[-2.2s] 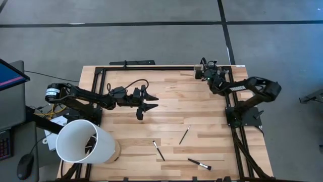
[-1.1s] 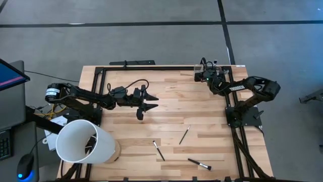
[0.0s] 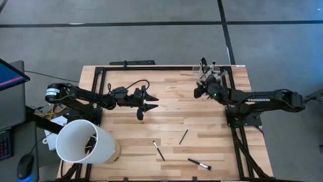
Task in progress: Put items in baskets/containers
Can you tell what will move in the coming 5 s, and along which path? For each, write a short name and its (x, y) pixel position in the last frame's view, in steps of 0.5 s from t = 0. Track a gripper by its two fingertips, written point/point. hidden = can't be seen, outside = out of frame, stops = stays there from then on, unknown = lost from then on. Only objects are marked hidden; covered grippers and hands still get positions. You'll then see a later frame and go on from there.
robot's left gripper: (159, 100)/(158, 106) (162, 104)/(162, 109) (163, 110)/(163, 116) (162, 114)/(162, 119) (159, 107)/(159, 113) (152, 102)/(152, 108) (147, 96)/(147, 103) stops
robot's right gripper: (197, 82)/(200, 81) (189, 104)/(192, 102) (187, 111)/(189, 109) (184, 122)/(186, 119) (184, 131)/(188, 129) (186, 131)/(190, 130) (186, 130)/(190, 129) (187, 128)/(190, 127) (187, 128)/(190, 127) (187, 130)/(191, 129) (189, 130)/(191, 130)

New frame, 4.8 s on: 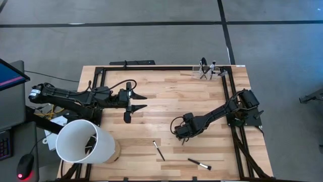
thin black makeup brush: (186, 135) (191, 136) hidden (194, 113) (202, 90) (210, 76) hidden hidden hidden hidden hidden
robot's left gripper: (147, 99)/(147, 105) (147, 99)/(147, 105) (147, 99)/(147, 105) (147, 99)/(147, 105) (147, 99)/(147, 105) (147, 92)/(148, 98) (149, 93)/(149, 99) (148, 92)/(149, 98) (148, 88)/(149, 94) stops
robot's right gripper: (189, 130)/(191, 129) (189, 131)/(190, 131) (186, 128)/(186, 128) (194, 110)/(194, 110) (200, 89)/(200, 89) (213, 71)/(213, 71) (202, 62)/(202, 62) (206, 56)/(206, 56) (207, 58)/(207, 58) (204, 62)/(204, 62) (203, 63)/(205, 63)

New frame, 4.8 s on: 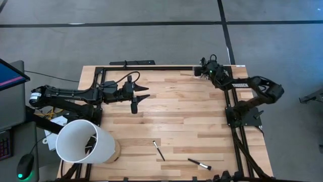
robot's left gripper: (149, 89)/(150, 95) (149, 89)/(150, 95) (149, 89)/(150, 95) (149, 89)/(150, 95) (150, 92)/(151, 97) (158, 101)/(158, 107) (158, 103)/(158, 109) (156, 101)/(156, 107) (152, 99)/(152, 105) (147, 104)/(146, 110) (141, 112)/(139, 118)
robot's right gripper: (203, 64)/(205, 63) (204, 64)/(206, 64) (194, 77)/(195, 76) (187, 102)/(189, 101) (187, 103)/(188, 102) (184, 104)/(185, 102) (174, 110)/(175, 108) (163, 120)/(163, 118) (154, 132)/(155, 129) (154, 142)/(155, 140) (156, 143)/(157, 141)

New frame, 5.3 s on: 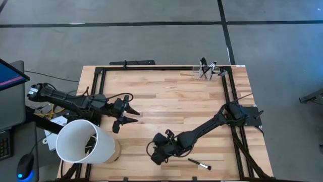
robot's left gripper: (140, 115)/(138, 120) (138, 121)/(136, 127) (137, 124)/(135, 130) (138, 123)/(136, 129) (138, 123)/(136, 129) (138, 123)/(135, 129) (138, 123)/(135, 129) (138, 123)/(135, 128) (137, 120)/(135, 126) stops
robot's right gripper: (154, 147)/(156, 144) (154, 152)/(155, 149) (157, 148)/(159, 145) (156, 148)/(158, 145) (156, 147)/(158, 145) (159, 147)/(160, 146) (162, 145)/(162, 145) (165, 144)/(165, 144) (168, 136)/(168, 136) (169, 128)/(169, 128) (179, 124)/(179, 124)

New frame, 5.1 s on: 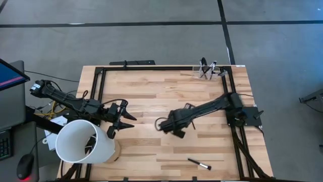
black brush with silver ferrule: (191, 119) (197, 118) (199, 118) (202, 118) (203, 118) hidden (202, 90) (204, 79) (206, 67) (209, 63) (207, 65)
robot's left gripper: (137, 120)/(135, 126) (137, 118)/(135, 124) (138, 115)/(137, 121) (138, 115)/(137, 121) (138, 115)/(137, 121) (138, 115)/(137, 121) (138, 115)/(137, 121) (139, 108)/(139, 113) (140, 92)/(140, 97) (138, 83)/(139, 88) (138, 84)/(139, 89)
robot's right gripper: (186, 120)/(186, 120) (196, 116)/(197, 116) (200, 116)/(203, 114) (202, 117)/(204, 116) (203, 117)/(203, 117) (199, 112)/(200, 112) (200, 95)/(201, 95) (206, 80)/(207, 79) (203, 67)/(204, 67) (207, 62)/(208, 62) (204, 64)/(205, 64)

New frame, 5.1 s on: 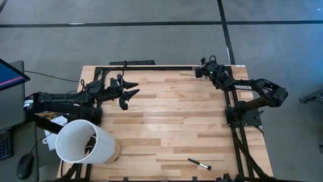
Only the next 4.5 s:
robot's left gripper: (139, 84)/(140, 90) (140, 85)/(141, 90) (140, 85)/(141, 90) (140, 85)/(141, 90) (141, 89)/(141, 94) (141, 90)/(141, 96) (141, 93)/(141, 99) (142, 102)/(141, 107) (146, 108)/(144, 113) (146, 108)/(144, 113)
robot's right gripper: (205, 64)/(205, 64) (206, 67)/(207, 67) (204, 69)/(205, 69) (201, 80)/(202, 79) (198, 109)/(199, 107) (203, 132)/(204, 131) (205, 149)/(206, 147) (201, 163)/(202, 160) (204, 173)/(206, 168) (206, 168)/(207, 164)

